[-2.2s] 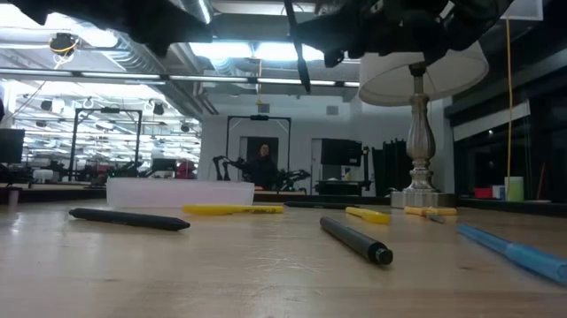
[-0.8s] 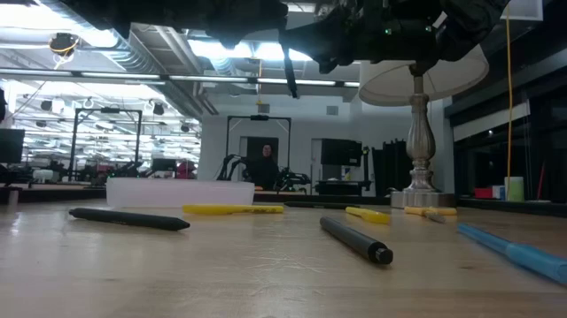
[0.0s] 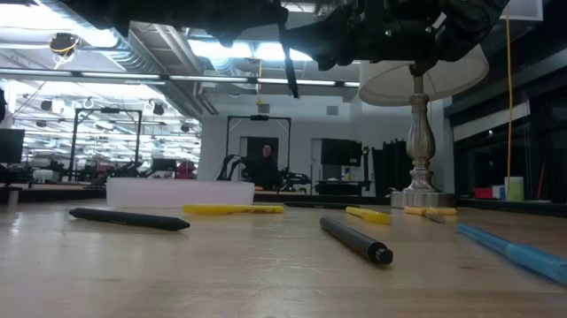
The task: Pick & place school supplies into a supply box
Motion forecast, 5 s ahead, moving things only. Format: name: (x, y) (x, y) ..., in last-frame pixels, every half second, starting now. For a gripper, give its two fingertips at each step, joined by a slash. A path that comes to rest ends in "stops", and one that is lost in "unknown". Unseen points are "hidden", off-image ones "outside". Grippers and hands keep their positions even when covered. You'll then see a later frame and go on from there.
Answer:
black pen with grip: (286, 49) (247, 71) (208, 93) (177, 115) (178, 135) (180, 155) (181, 170) hidden hidden hidden hidden
robot's left gripper: (285, 16)/(285, 15) (275, 15)/(275, 14) (228, 49)/(228, 48) (188, 103)/(188, 103) (188, 144)/(188, 144) (192, 157)/(193, 157) (194, 159)/(194, 160) (194, 158)/(194, 159) (207, 105)/(207, 105) (202, 56)/(202, 56) (186, 62)/(186, 61)
robot's right gripper: (282, 36)/(281, 38) (283, 37)/(281, 40) (283, 46)/(282, 49) (283, 51)/(282, 54) (283, 56)/(282, 58) (283, 56)/(282, 59) (283, 56)/(282, 59) (283, 56)/(282, 59) (284, 67)/(283, 69) (285, 70)/(284, 73) (288, 60)/(286, 64)

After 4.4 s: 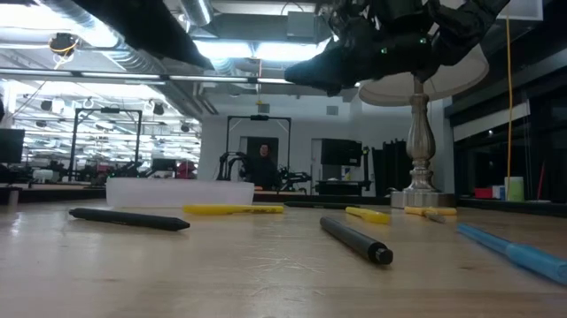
black tapered pen: (129, 219) (129, 219) (129, 219) (129, 219) (129, 219) (130, 219) (124, 217) (138, 157) (157, 83) (172, 71) (184, 99)
robot's left gripper: (205, 62)/(205, 62) (189, 53)/(188, 53) (195, 110)/(190, 109) (183, 166)/(171, 166) (147, 199)/(128, 202) (130, 229)/(110, 234) (108, 229)/(106, 229) (121, 153)/(120, 153) (150, 76)/(148, 75) (174, 68)/(173, 67) (183, 102)/(183, 102)
robot's right gripper: (285, 73)/(285, 76) (288, 59)/(285, 63) (292, 88)/(290, 90) (291, 87)/(290, 89) (292, 88)/(290, 90) (291, 86)/(289, 89) (286, 75)/(285, 78) (285, 71)/(284, 73) stops

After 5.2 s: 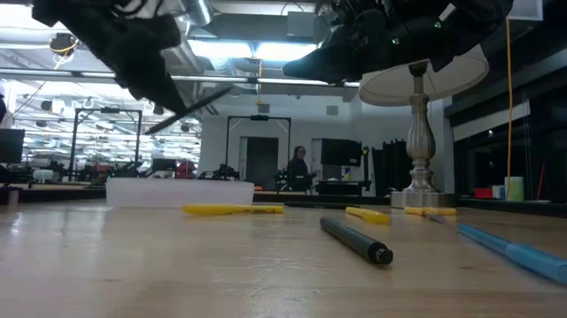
black tapered pen: (189, 110) (173, 149) (172, 160) (174, 164) (178, 173) (180, 181) hidden hidden hidden hidden hidden
robot's left gripper: (186, 115)/(186, 115) (175, 156)/(175, 156) (177, 148)/(177, 148) (178, 158)/(178, 158) (181, 177)/(181, 178) (177, 187)/(177, 188) (188, 151)/(187, 151) (179, 109)/(179, 109) (166, 88)/(166, 88) stops
robot's right gripper: (285, 72)/(284, 73) (285, 78)/(284, 80) (286, 84)/(286, 85) (286, 84)/(286, 85) (286, 84)/(286, 85) (286, 84)/(286, 85) (286, 84)/(286, 85) (286, 85)/(286, 87) (287, 86)/(287, 88) (288, 91)/(288, 93) (289, 94)/(290, 95)

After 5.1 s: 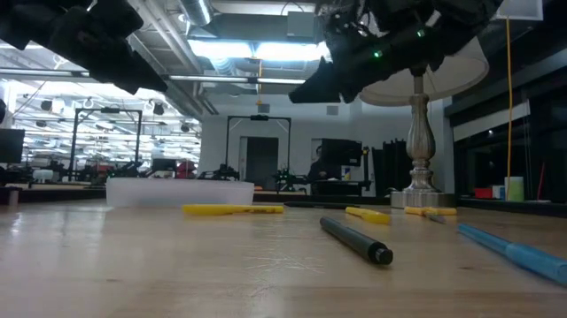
robot's right gripper: (290, 100)/(293, 101) (301, 102)/(305, 104) (301, 137)/(304, 137) (304, 162)/(308, 161) (304, 163)/(311, 161) (311, 186)/(318, 183) (312, 189)/(321, 187) (310, 192)/(318, 189) (313, 202)/(321, 199) (312, 207)/(320, 207) (314, 208)/(321, 207)

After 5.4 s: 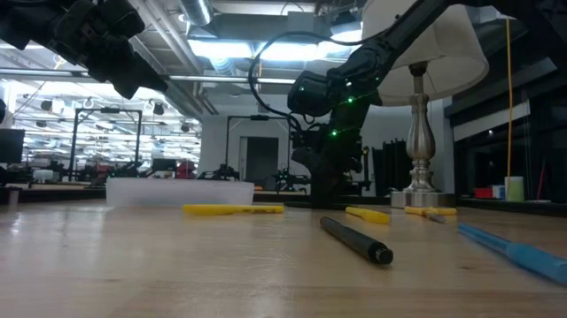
slim black pen: (321, 206) (325, 205) (304, 180) (292, 167) (297, 128) (298, 87) (282, 75) (253, 87) (227, 95) (215, 86) (211, 67)
robot's left gripper: (166, 88)/(166, 88) (166, 88)/(166, 88) (166, 88)/(166, 88) (166, 88)/(166, 88) (166, 88)/(166, 88) (166, 88)/(166, 88) (166, 88)/(166, 88) (166, 88)/(166, 88) (166, 88)/(166, 88) (181, 62)/(181, 61) (203, 66)/(199, 59)
robot's right gripper: (318, 208)/(319, 207) (319, 203)/(320, 203) (299, 178)/(300, 178) (289, 164)/(290, 164) (299, 134)/(300, 134) (296, 84)/(296, 86) (288, 58)/(288, 59) (266, 65)/(267, 66) (221, 100)/(221, 100) (215, 88)/(215, 88) (210, 60)/(210, 61)

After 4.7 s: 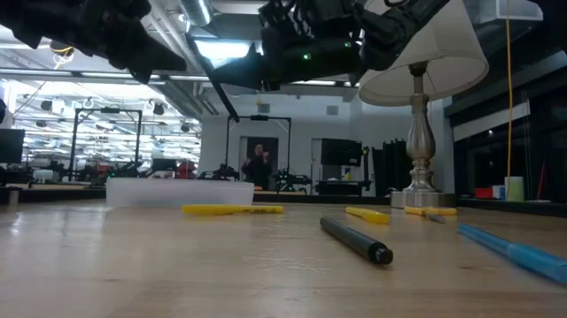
slim black pen: (213, 78) (209, 60) (209, 60) (209, 64) (198, 98) (191, 121) (184, 145) hidden hidden hidden hidden
robot's left gripper: (186, 67)/(184, 64) (209, 63)/(205, 54) (211, 49)/(206, 41) (210, 51)/(209, 50) (201, 88)/(201, 87) (198, 121)/(198, 121) (192, 139)/(192, 139) (183, 153)/(184, 154) (186, 149)/(187, 151) (190, 125)/(191, 127) (180, 105)/(176, 104)
robot's right gripper: (212, 74)/(212, 75) (210, 59)/(210, 59) (210, 59)/(210, 59) (209, 60)/(210, 64) (245, 98)/(247, 100) (252, 110)/(252, 110) (253, 111)/(253, 111) (252, 110)/(253, 111) (252, 110)/(253, 110) (253, 112)/(253, 112) (250, 106)/(250, 107)

